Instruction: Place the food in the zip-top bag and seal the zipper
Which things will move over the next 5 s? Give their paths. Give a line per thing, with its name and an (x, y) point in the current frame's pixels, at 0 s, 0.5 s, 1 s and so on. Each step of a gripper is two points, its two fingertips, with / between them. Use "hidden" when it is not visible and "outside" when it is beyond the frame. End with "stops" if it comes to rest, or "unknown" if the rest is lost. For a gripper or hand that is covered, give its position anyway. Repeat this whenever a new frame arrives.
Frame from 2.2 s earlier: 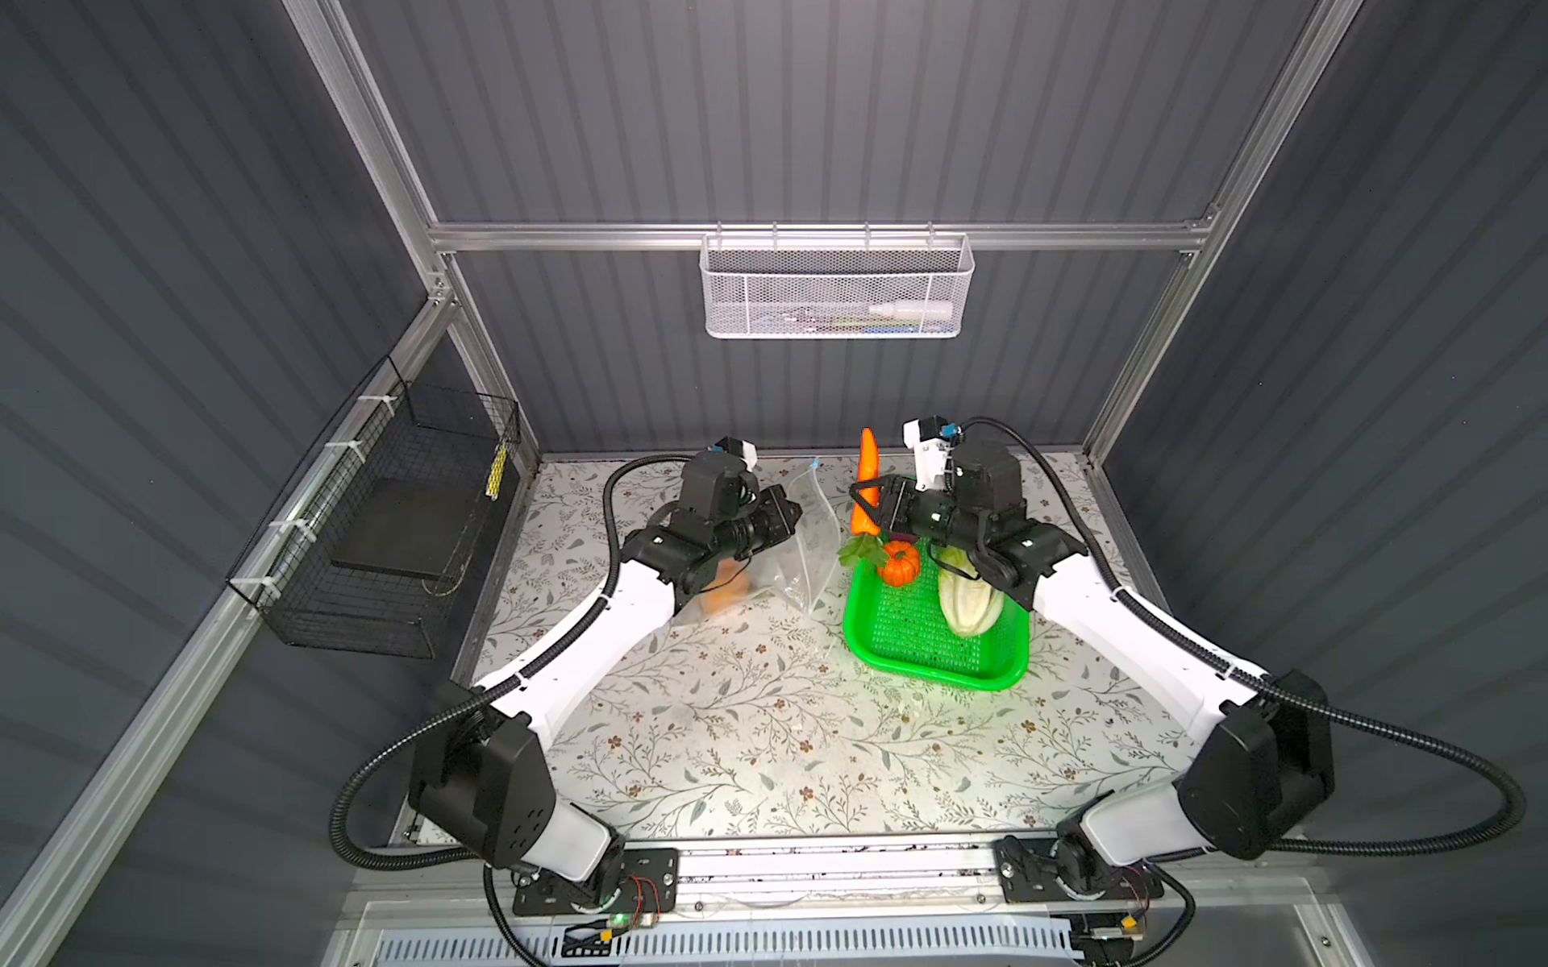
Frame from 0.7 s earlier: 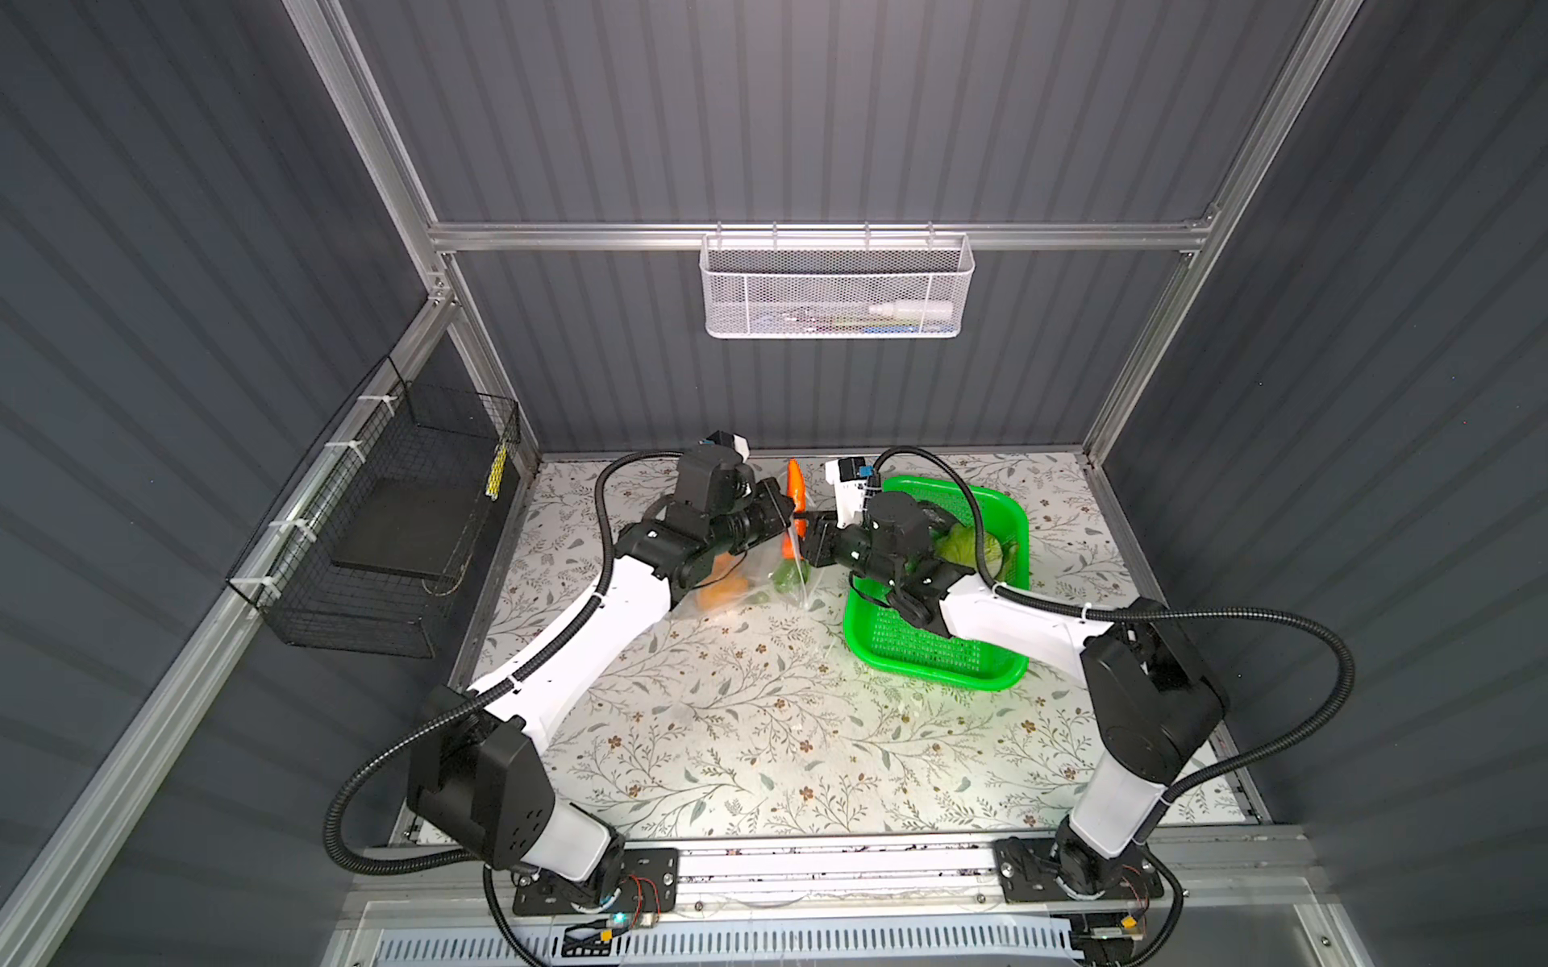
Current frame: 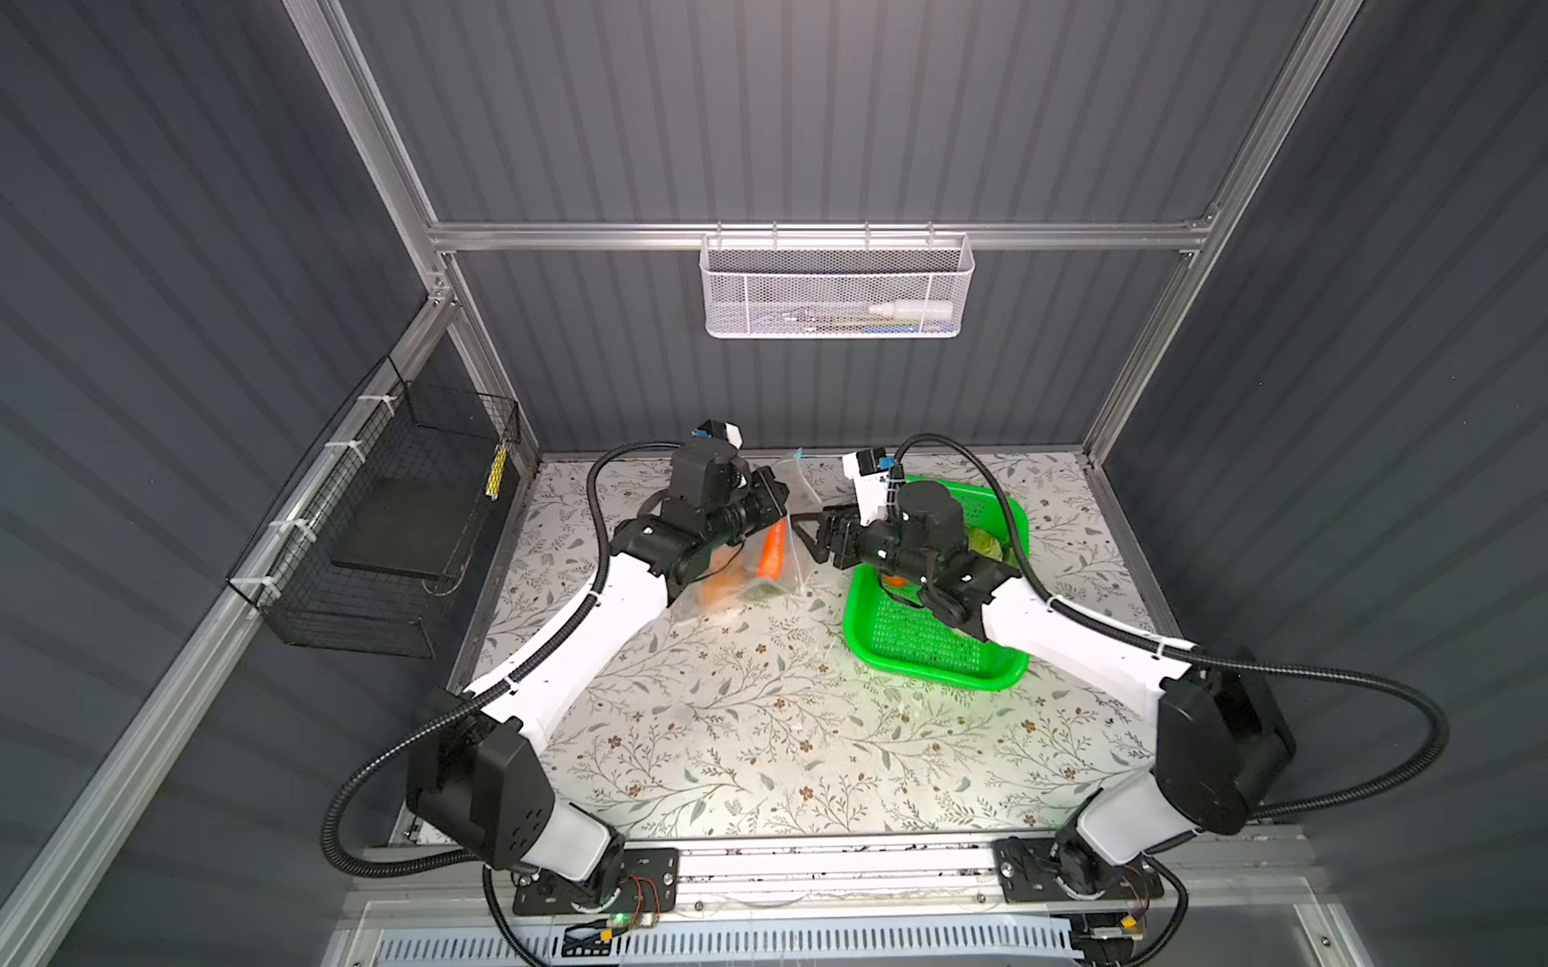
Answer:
clear zip-top bag: (759, 546) (761, 544) (762, 542) (743, 549) (725, 557) (742, 564) (757, 570) stops
orange carrot: (772, 551) (770, 555) (769, 558) (736, 569) (703, 580) (712, 589) (718, 592) stops
orange-brown potato: (721, 587) (721, 587) (721, 587) (698, 607) (675, 627) (693, 633) stops
orange-brown potato: (721, 561) (721, 561) (721, 561) (696, 578) (670, 596) (685, 601) (691, 601) stops
robot's left gripper: (787, 491)/(788, 491) (787, 491)/(788, 490) (782, 492)/(783, 492) (714, 459)/(715, 458) (704, 458)/(705, 458) (744, 496)/(745, 496) (781, 499)/(782, 499) stops
robot's right gripper: (794, 521)/(824, 511) (822, 517)/(846, 519) (830, 524)/(831, 524) (811, 465)/(811, 465) (808, 526)/(808, 526) (817, 517)/(858, 523) (893, 494)/(943, 498) (889, 543)/(934, 539) (879, 558)/(921, 551) stops

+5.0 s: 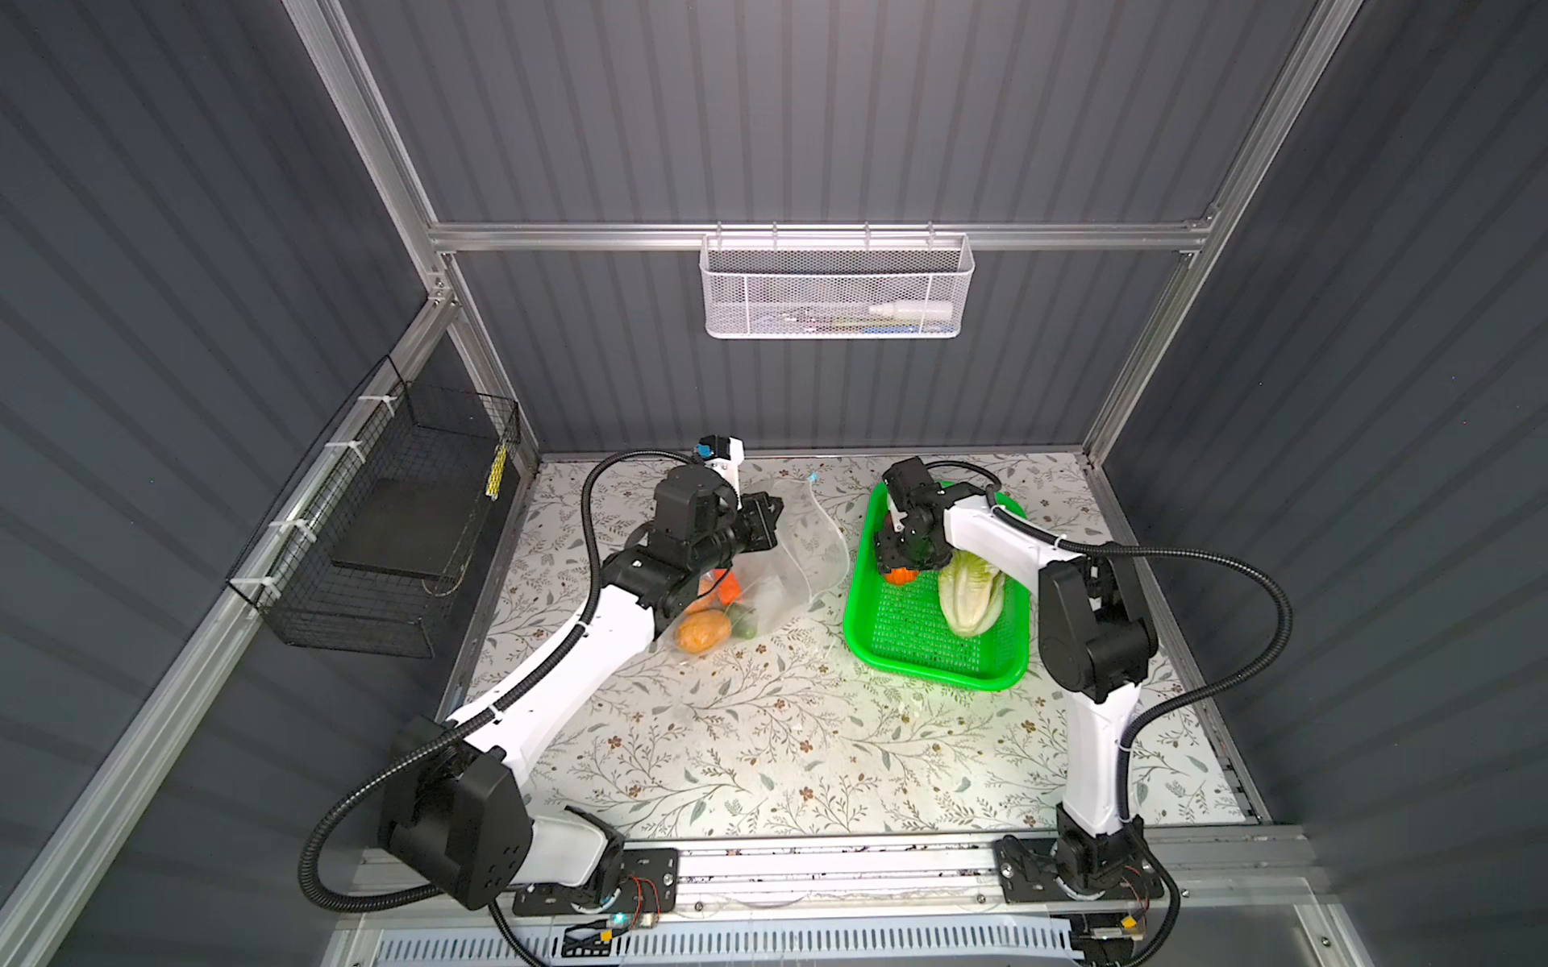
round orange tomato: (900, 563) (872, 549) (842, 534) (812, 527) (784, 552) (757, 577) (742, 594) stops
robot's right gripper: (882, 559)/(918, 555) (901, 529)/(939, 526) (847, 512)/(875, 506) (813, 533)/(835, 525) (804, 543)/(830, 534) (790, 539)/(827, 528) (837, 502)/(876, 489) (897, 513)/(940, 503) (892, 507)/(930, 514) (891, 508)/(928, 522) (887, 512)/(925, 527)

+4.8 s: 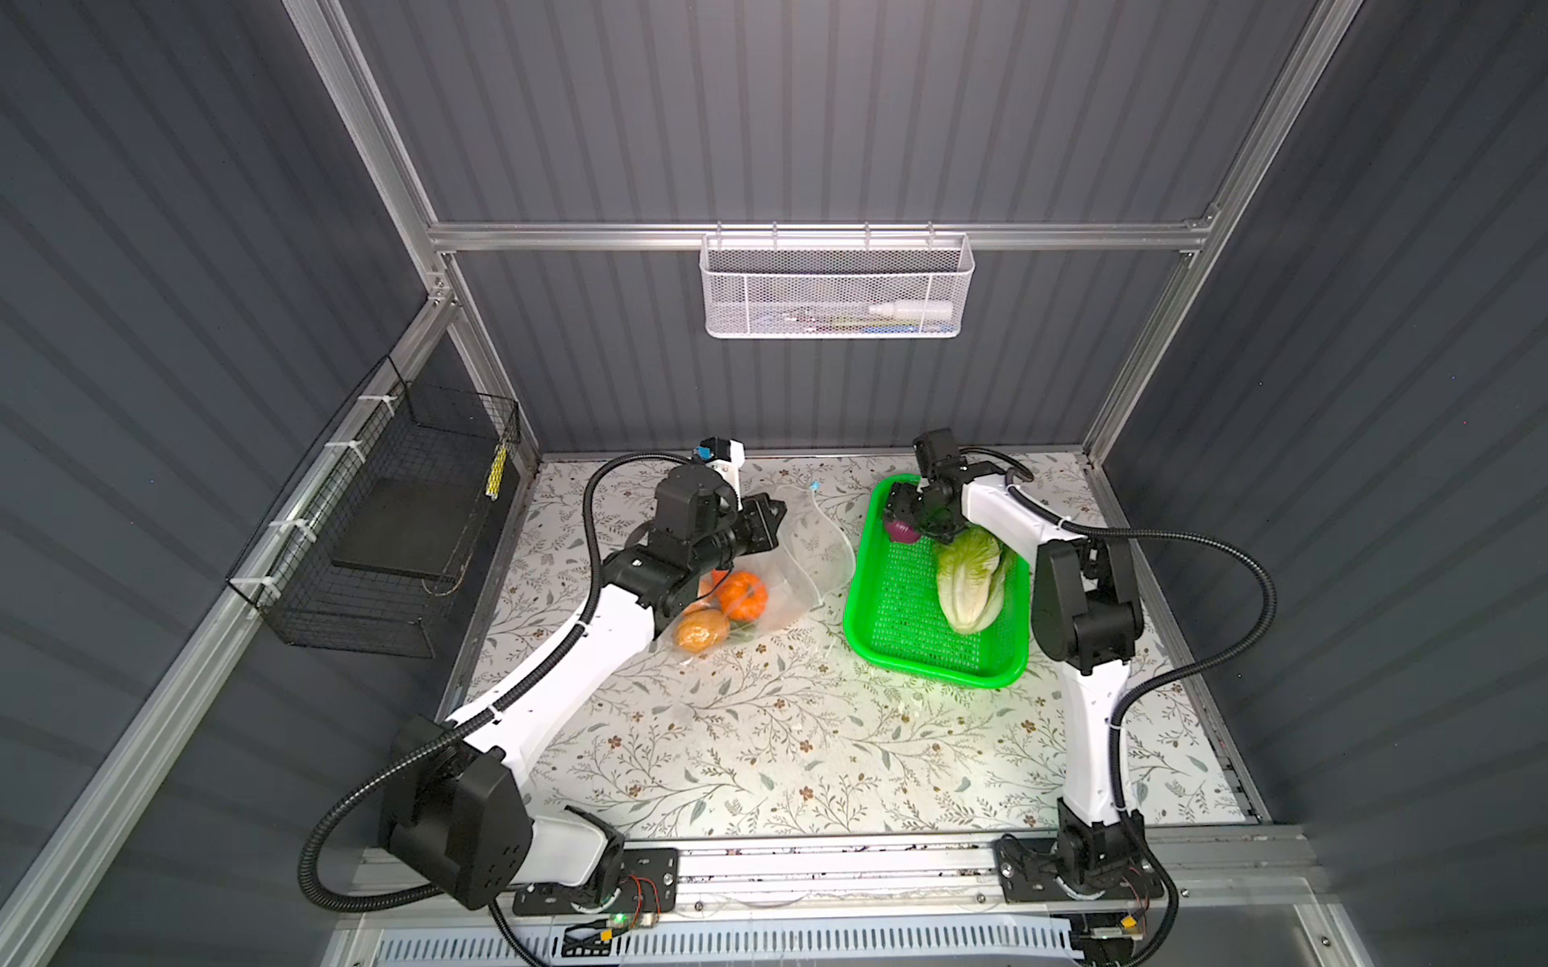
purple onion: (902, 525) (903, 524) (908, 523) (914, 517) (871, 500) (825, 532) (804, 557) (787, 581) (769, 604) stops
robot's right gripper: (888, 511)/(926, 525) (888, 514)/(924, 529) (893, 516)/(925, 529) (902, 506)/(934, 518) (863, 502)/(895, 501) (817, 536)/(846, 529) (792, 546)/(821, 539) (782, 551)/(819, 539) (814, 515)/(852, 501) (898, 523)/(937, 506) (912, 541)/(941, 512)

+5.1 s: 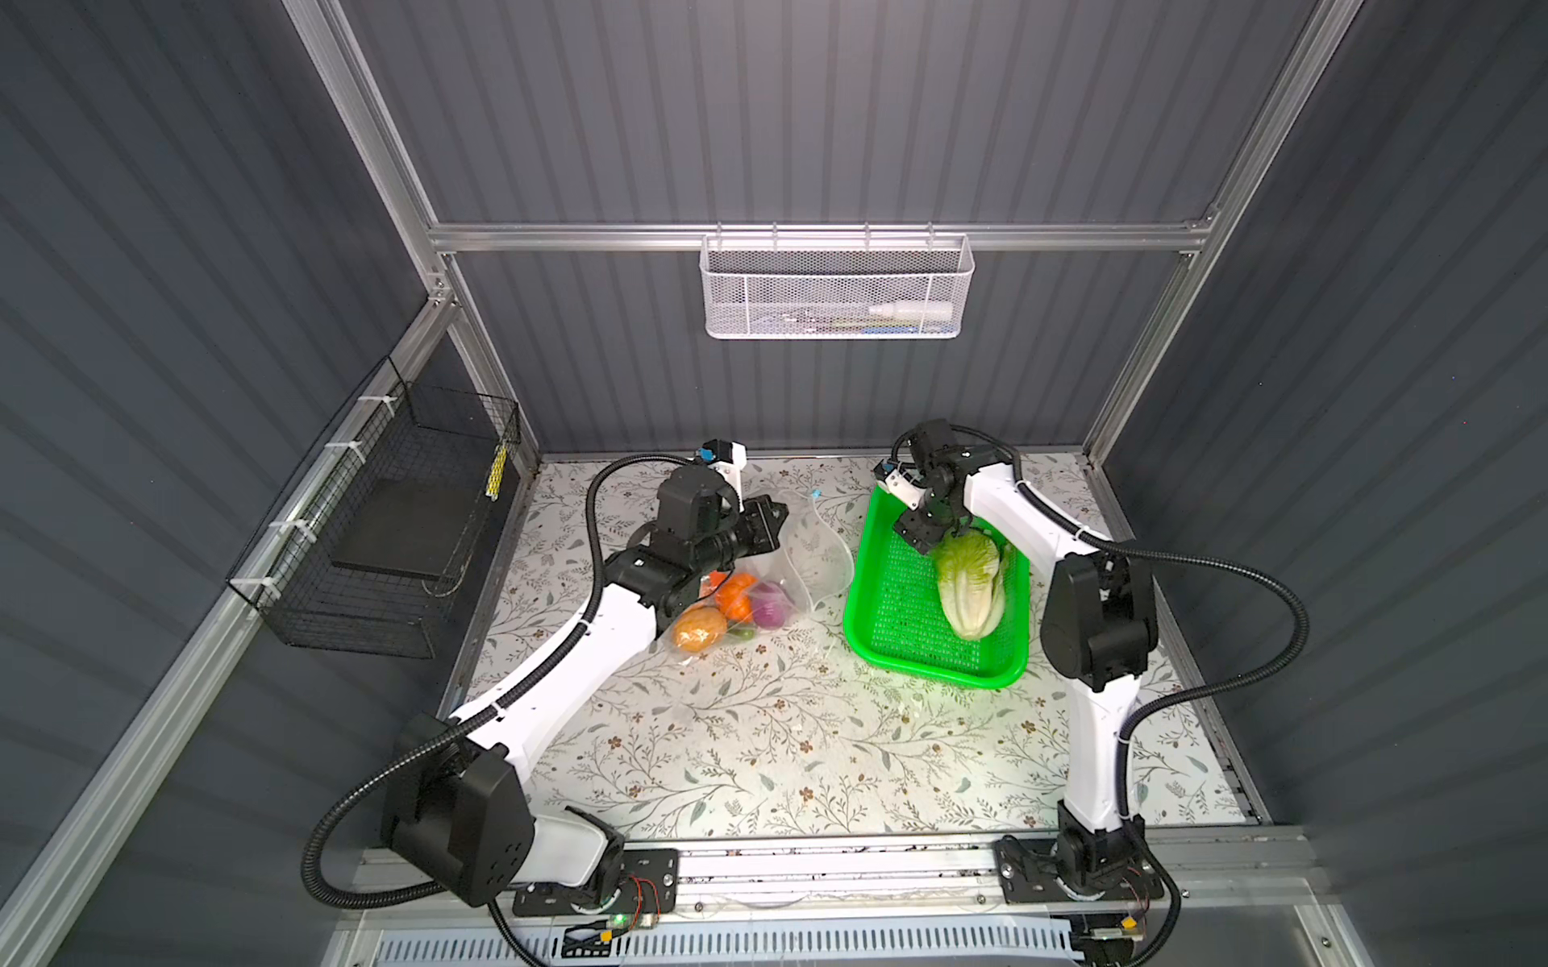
dark eggplant: (931, 520) (929, 521) (925, 523) (918, 525) (916, 526) (914, 530) (913, 527) (915, 512) (925, 479) (884, 476) (841, 508)
robot's right gripper: (910, 537)/(938, 508) (918, 536)/(938, 514) (911, 533)/(929, 514) (895, 543)/(918, 520) (897, 542)/(921, 515) (899, 538)/(913, 523) (897, 537)/(909, 525) (899, 509)/(913, 500) (910, 452)/(927, 447) (876, 460)/(892, 456) (837, 493)/(852, 488)

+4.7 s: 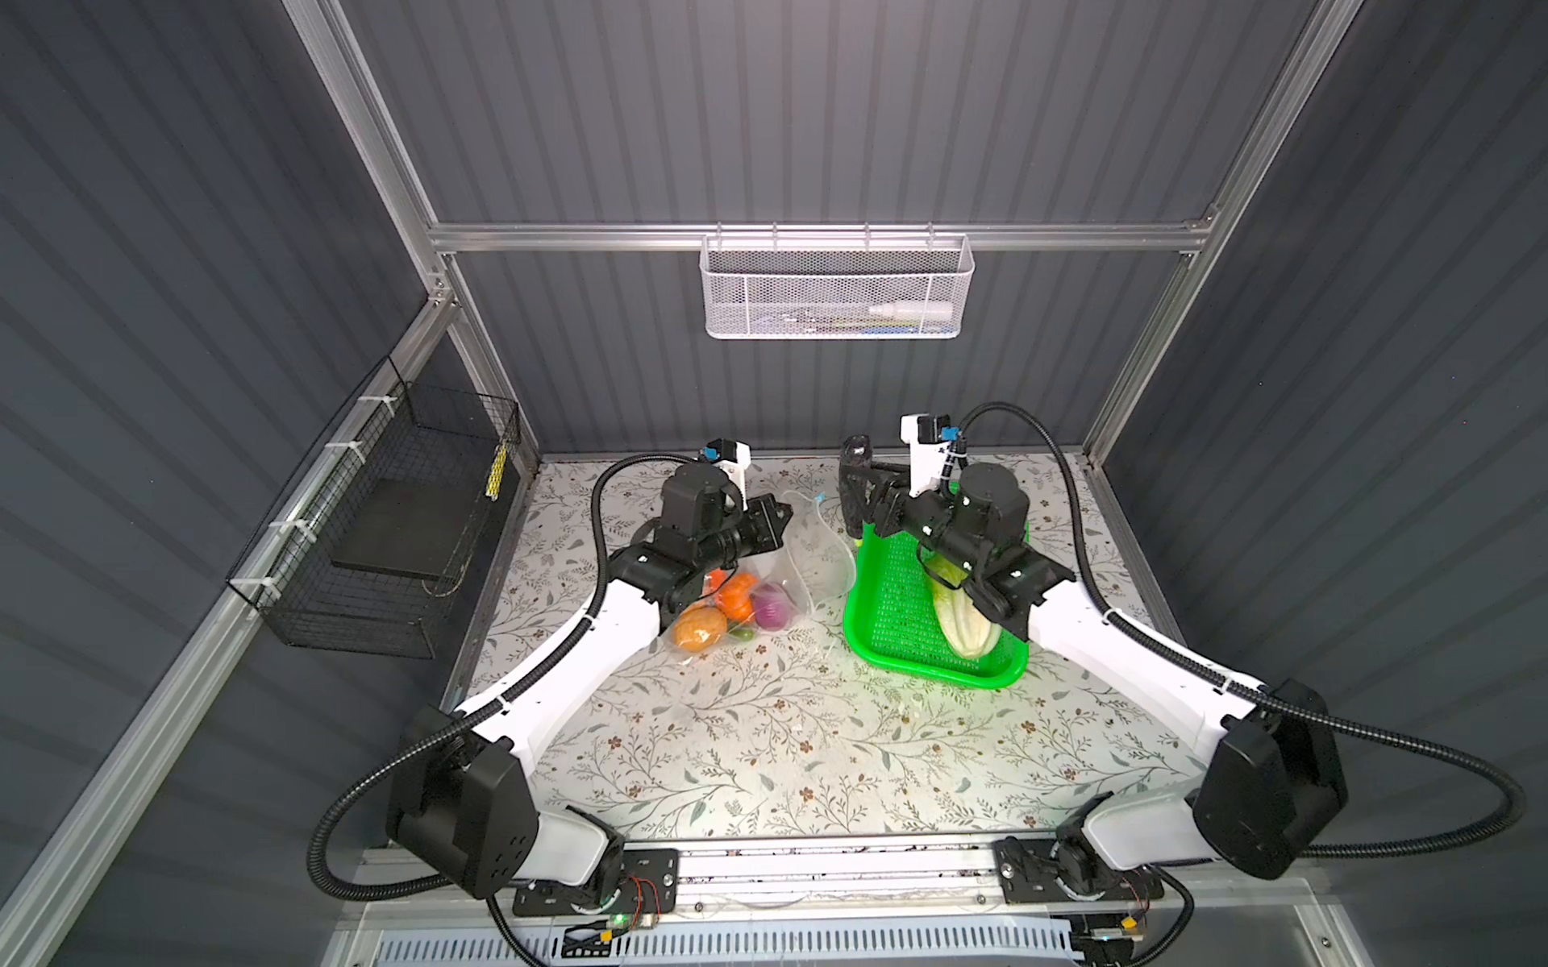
clear zip-top bag: (764, 571) (764, 571) (766, 571) (768, 571) (769, 571) (769, 571) (776, 561) (784, 551) (792, 557) stops
orange carrot: (731, 600) (731, 600) (734, 600) (735, 600) (735, 600) (735, 600) (750, 590) (767, 579) (781, 576) stops
round orange tomato: (740, 590) (740, 590) (744, 590) (745, 590) (745, 590) (745, 590) (760, 583) (778, 575) (800, 579) stops
purple onion: (772, 607) (772, 607) (774, 609) (776, 609) (776, 609) (776, 609) (787, 600) (797, 591) (812, 598) stops
dark eggplant: (854, 486) (832, 522) (814, 547) (796, 559) (787, 563) (785, 560) (787, 556) (793, 554) (804, 564) (809, 570) (814, 574)
orange-brown potato: (699, 629) (699, 629) (701, 629) (703, 629) (704, 629) (704, 629) (726, 625) (752, 621) (765, 623) stops
orange-brown potato: (701, 590) (701, 590) (705, 590) (708, 590) (709, 590) (709, 590) (724, 590) (741, 590) (755, 592) stops
robot's left gripper: (791, 511)/(792, 510) (791, 511)/(792, 511) (796, 512)/(797, 512) (800, 513)/(801, 513) (796, 511)/(798, 511) (796, 511)/(798, 511) (790, 506)/(791, 506) (746, 470)/(747, 469) (768, 493)/(769, 493) stops
robot's right gripper: (849, 472)/(865, 466) (830, 508)/(844, 503) (809, 535)/(822, 531) (792, 536)/(814, 532) (829, 518)/(863, 506) (849, 561)/(868, 557) (853, 551)/(853, 551) (847, 523)/(847, 523) (839, 528)/(855, 524) (898, 505)/(954, 500) (967, 576)/(1026, 586)

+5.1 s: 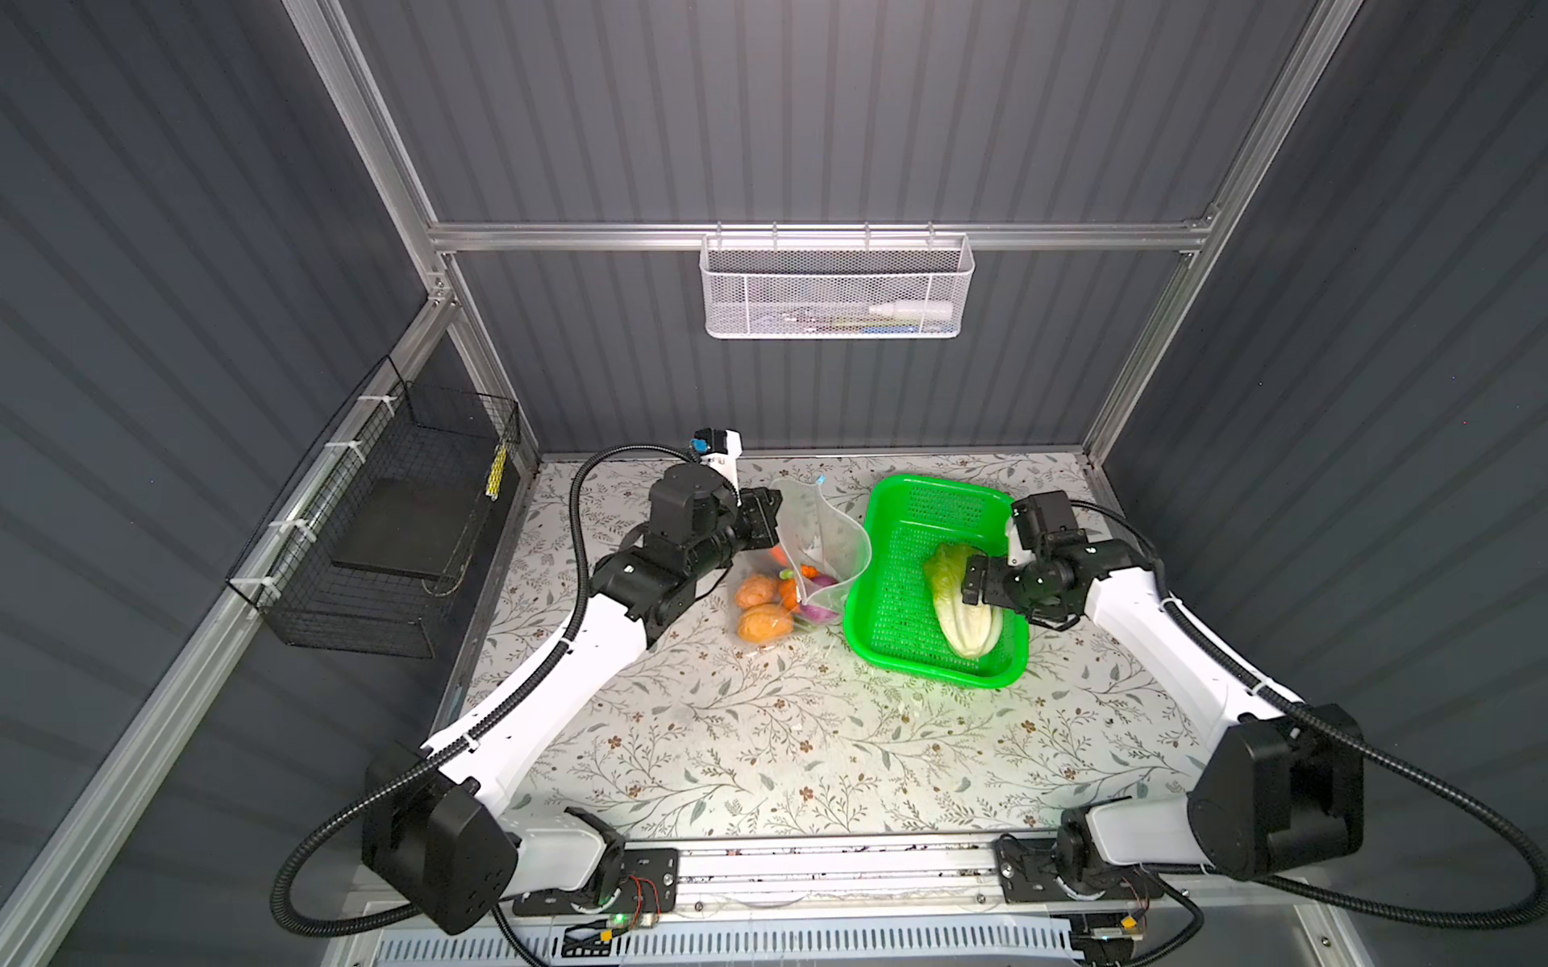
green and white cabbage: (965, 600) (963, 600) (948, 600) (944, 602) (955, 574) (967, 541) (958, 494) (901, 459) (842, 481) (831, 497) (827, 508)
robot's right gripper: (965, 583)/(1023, 595) (939, 593)/(994, 602) (915, 600)/(971, 591) (917, 610)/(971, 594) (934, 595)/(964, 589) (952, 545)/(981, 548) (958, 500)/(987, 503) (878, 467)/(902, 462) (823, 510)/(844, 497) (814, 528)/(836, 513) (801, 546)/(840, 519)

